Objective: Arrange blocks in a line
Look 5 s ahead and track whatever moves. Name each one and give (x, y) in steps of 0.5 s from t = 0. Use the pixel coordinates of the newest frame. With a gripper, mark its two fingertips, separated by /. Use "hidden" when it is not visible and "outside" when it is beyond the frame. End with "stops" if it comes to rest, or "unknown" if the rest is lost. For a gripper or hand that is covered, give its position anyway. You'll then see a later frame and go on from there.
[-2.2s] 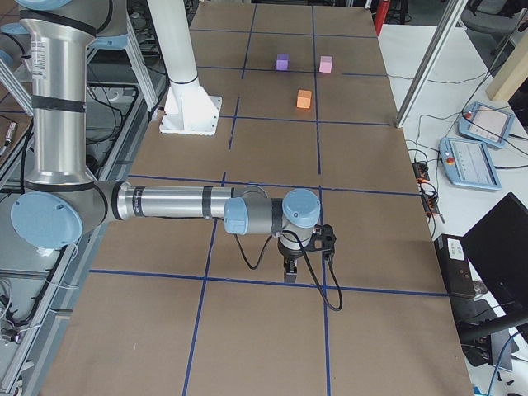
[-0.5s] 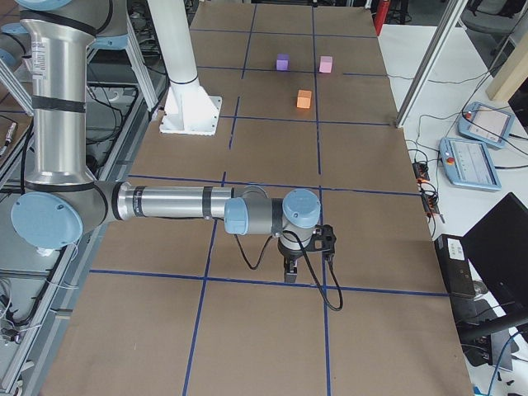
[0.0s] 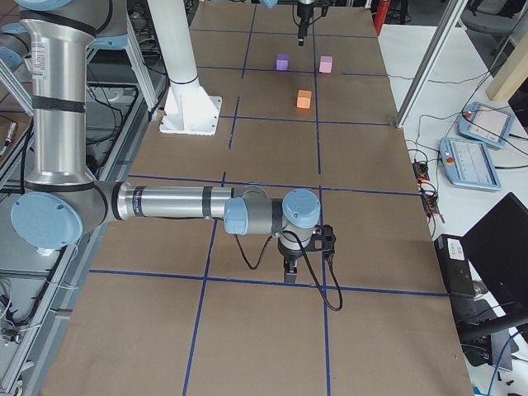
orange block: (304, 99) (304, 99) (304, 99) (304, 99) (305, 99) (305, 98) (306, 97) (305, 89) (307, 75) (309, 66) (306, 63)
robot's left gripper: (301, 39)/(297, 48) (293, 67)/(291, 76) (299, 82)/(298, 92) (299, 88)/(299, 99) (298, 93)/(298, 103) (297, 94)/(297, 105) (298, 96)/(298, 105) (300, 87)/(300, 93) (300, 74)/(300, 80) (303, 63)/(304, 69) (301, 59)/(300, 64)

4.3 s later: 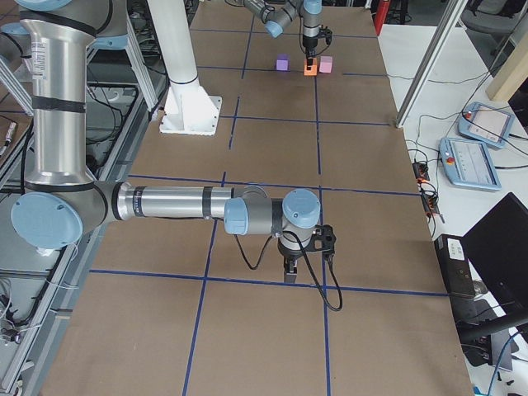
robot's left gripper: (303, 66)/(304, 72) (302, 59)/(302, 65) (298, 59)/(297, 64) (295, 60)/(295, 65) (295, 60)/(295, 65) (295, 56)/(295, 66) (301, 50)/(301, 59) (309, 34)/(308, 42) (319, 10)/(317, 20) outside/(311, 4) outside/(299, 3)

